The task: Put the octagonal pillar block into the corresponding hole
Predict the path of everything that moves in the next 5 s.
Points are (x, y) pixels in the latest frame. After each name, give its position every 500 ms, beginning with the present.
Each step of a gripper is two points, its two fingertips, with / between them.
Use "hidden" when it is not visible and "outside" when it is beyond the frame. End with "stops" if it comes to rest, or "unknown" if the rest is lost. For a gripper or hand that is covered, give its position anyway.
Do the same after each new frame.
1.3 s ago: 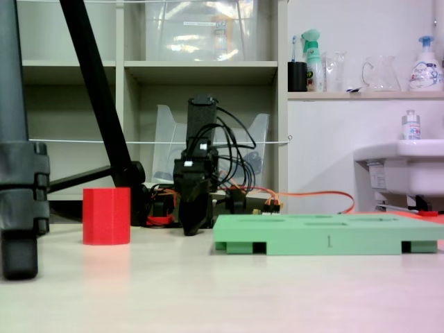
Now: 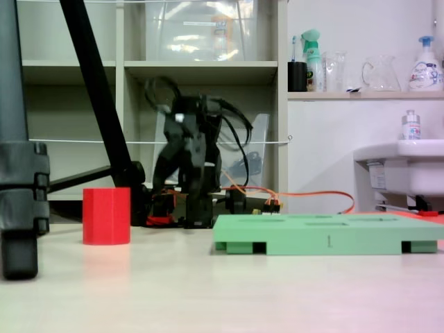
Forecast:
red octagonal pillar block: (106, 216) (106, 216) (106, 216) (106, 216) (106, 215) (115, 202) (193, 166) (259, 175) (311, 184) (310, 191) (311, 200)
gripper: (161, 197)/(184, 198) (110, 147)/(154, 153) (87, 178)/(135, 182) (79, 202)/(127, 203) (78, 218)/(123, 218) (92, 194)/(131, 195) (189, 156)/(228, 153) (277, 166)/(313, 159) (290, 176)/(325, 168) (289, 187)/(324, 180) (294, 193)/(330, 186)

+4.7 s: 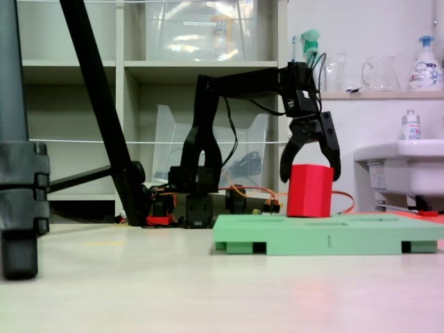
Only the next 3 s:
red octagonal pillar block: (311, 191) (311, 204) (312, 212) stops
gripper: (290, 189)/(326, 182) (294, 196)/(330, 189) (286, 204)/(329, 197) (215, 105)/(238, 123) (168, 171)/(173, 199) (182, 217)/(184, 237) (183, 217)/(185, 237)

